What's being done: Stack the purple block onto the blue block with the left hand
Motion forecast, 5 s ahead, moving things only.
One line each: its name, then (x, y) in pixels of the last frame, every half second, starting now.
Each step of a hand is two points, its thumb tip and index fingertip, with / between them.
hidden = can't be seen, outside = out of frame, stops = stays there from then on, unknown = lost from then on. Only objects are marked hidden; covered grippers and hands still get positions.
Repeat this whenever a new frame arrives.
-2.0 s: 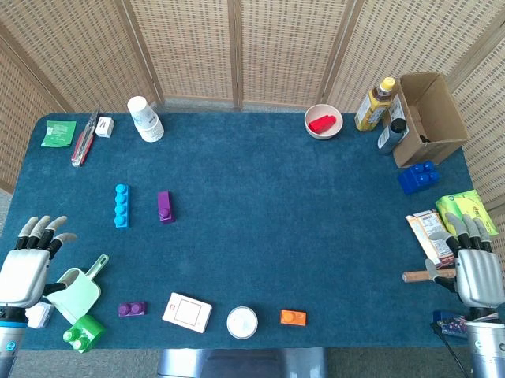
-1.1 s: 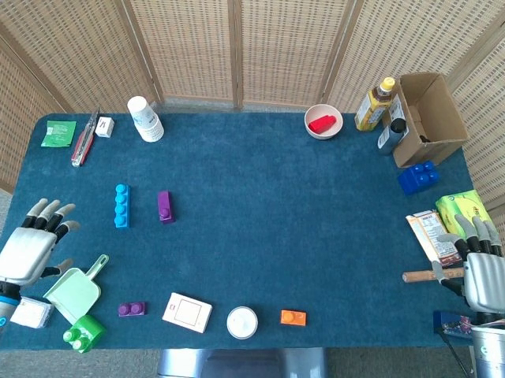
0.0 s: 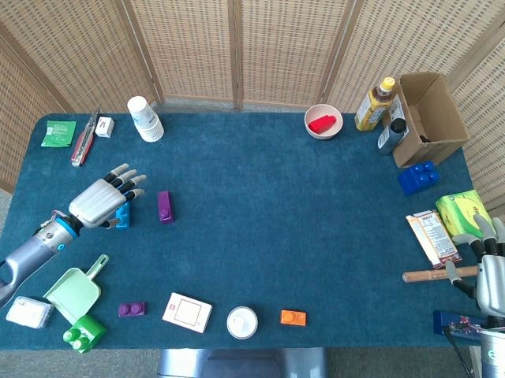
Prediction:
purple sloped block: (166, 207) (166, 207) (166, 207) (166, 206) (164, 203) (158, 196) (138, 197) (111, 204) (110, 210) (113, 211) (120, 211)
left robot hand: (119, 220)/(144, 193) (143, 217)/(163, 195) (159, 217)/(176, 200) (163, 214)/(173, 202) (161, 211)/(171, 199) (155, 204)/(167, 192) (134, 204)/(147, 192) (107, 211)/(120, 199) (106, 216)/(119, 204) (109, 217)/(124, 205) (114, 218)/(131, 207)
right robot hand: (448, 262)/(453, 239) (457, 264)/(464, 240) (468, 267)/(477, 244) (471, 269)/(480, 246) (472, 270)/(481, 246) (468, 268)/(477, 245) (458, 265)/(465, 242) (449, 264)/(455, 240) (449, 263)/(455, 240) (452, 263)/(459, 240) (455, 264)/(463, 241)

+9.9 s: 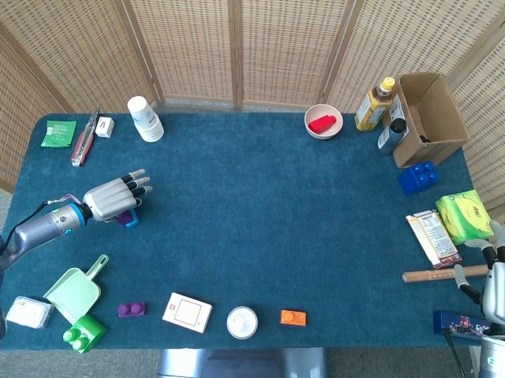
left robot hand: (116, 217)/(134, 206) (118, 217)/(137, 206) (114, 217)/(133, 207) (113, 218)/(132, 208) (111, 220)/(131, 210) (110, 220)/(129, 210) (112, 217)/(134, 203) (110, 215)/(135, 195) (111, 215)/(129, 184) (128, 206)/(131, 181) (141, 206)/(139, 184)

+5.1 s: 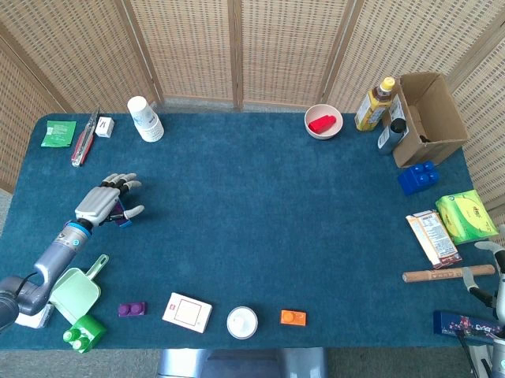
left robot hand: (143, 207)/(140, 185) (151, 211)/(149, 187) (151, 213)/(149, 188) (150, 213)/(147, 188) (148, 214)/(145, 189) (145, 216)/(142, 189) (142, 219)/(138, 190) (140, 220)/(136, 191) (143, 214)/(140, 183) (149, 223)/(147, 191) (146, 224)/(143, 193)

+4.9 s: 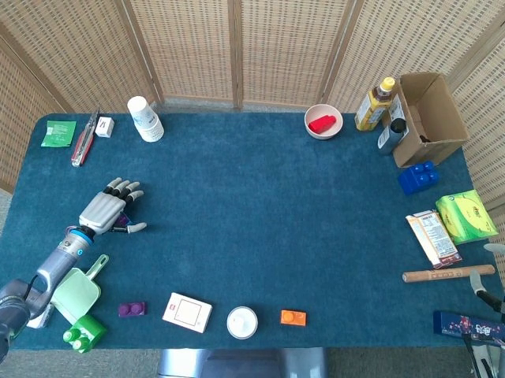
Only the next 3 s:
left robot hand: (146, 224)/(143, 193) (145, 224)/(142, 193) (144, 220)/(141, 189) (138, 215)/(136, 179) (116, 225)/(108, 183) (94, 244)/(80, 199) (79, 264)/(65, 219)
right robot hand: (474, 272)/(484, 246) (474, 271)/(485, 247) (474, 271)/(485, 246) (467, 266)/(476, 242) (453, 256)/(460, 232) (453, 254)/(458, 229) (447, 258)/(450, 232)

